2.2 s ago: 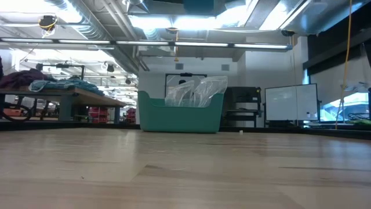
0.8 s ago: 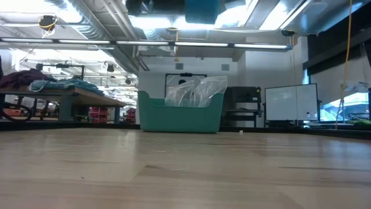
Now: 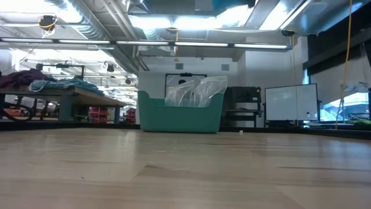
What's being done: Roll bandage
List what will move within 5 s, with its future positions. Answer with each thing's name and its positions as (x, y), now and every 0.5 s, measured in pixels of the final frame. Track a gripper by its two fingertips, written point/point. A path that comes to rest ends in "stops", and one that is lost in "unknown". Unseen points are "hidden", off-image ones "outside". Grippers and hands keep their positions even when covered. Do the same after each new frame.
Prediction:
blue bandage: (226, 2) (218, 14) (217, 17) (213, 18) (212, 14) (213, 5) (220, 12) (201, 11) (199, 12) (187, 12) (174, 27)
robot's right gripper: (221, 8)/(221, 8) (216, 36)/(216, 36) (213, 38)/(213, 38) (213, 33)/(212, 36) (210, 24)/(214, 38) outside/(213, 13) (220, 12)/(223, 28) outside/(203, 16) (216, 15)/(218, 31) outside/(213, 10) (231, 24)/(230, 37)

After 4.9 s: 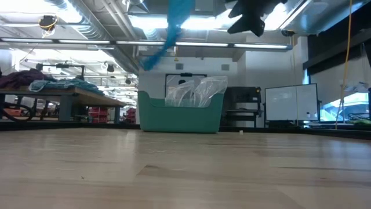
blue bandage: (174, 26) (178, 39) (191, 37) (193, 37) (193, 38) (192, 38) (192, 39) (192, 42) (191, 45) (195, 48) (201, 51)
robot's right gripper: (228, 19)/(228, 33) (222, 38)/(218, 47) (211, 45)/(206, 54) (215, 43)/(207, 55) (209, 48)/(206, 52) (208, 46)/(207, 48) (204, 60)/(204, 60) (215, 91)/(215, 91) (224, 78)/(222, 81) outside/(216, 11) (212, 11)/(209, 24)

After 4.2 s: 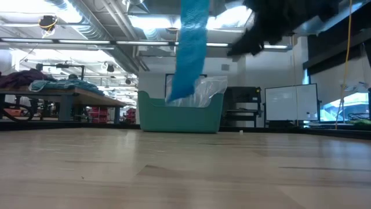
blue bandage: (191, 46) (197, 50) (203, 53) (209, 56) (216, 37) (224, 19) hidden hidden hidden hidden hidden
robot's right gripper: (230, 46)/(225, 54) (218, 9)/(214, 21) (207, 22)/(205, 32) (203, 22)/(202, 30) (205, 26)/(205, 26) outside outside outside outside outside outside

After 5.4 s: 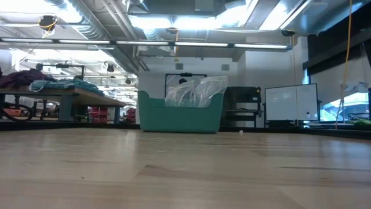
robot's right gripper: outside outside outside outside outside outside outside outside outside outside outside/(213, 0)

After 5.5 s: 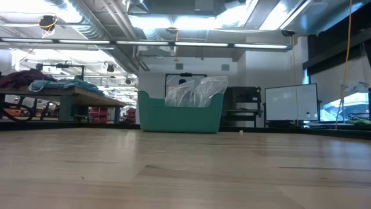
blue bandage: hidden (226, 1) (186, 6) (201, 3) hidden (196, 1) (198, 2) (200, 3) (204, 4) (207, 5) (212, 5)
robot's right gripper: outside outside/(222, 5) outside outside outside/(238, 3) outside outside outside outside outside outside/(212, 9)

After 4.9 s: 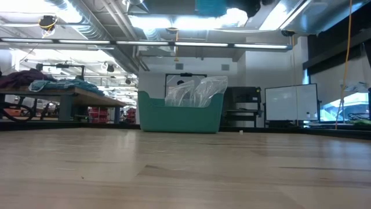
blue bandage: (210, 5) (217, 4) (224, 2) (228, 1) hidden hidden hidden hidden hidden hidden hidden
robot's right gripper: outside/(215, 4) (207, 6)/(205, 15) (208, 8)/(208, 8) outside outside outside outside outside outside outside outside

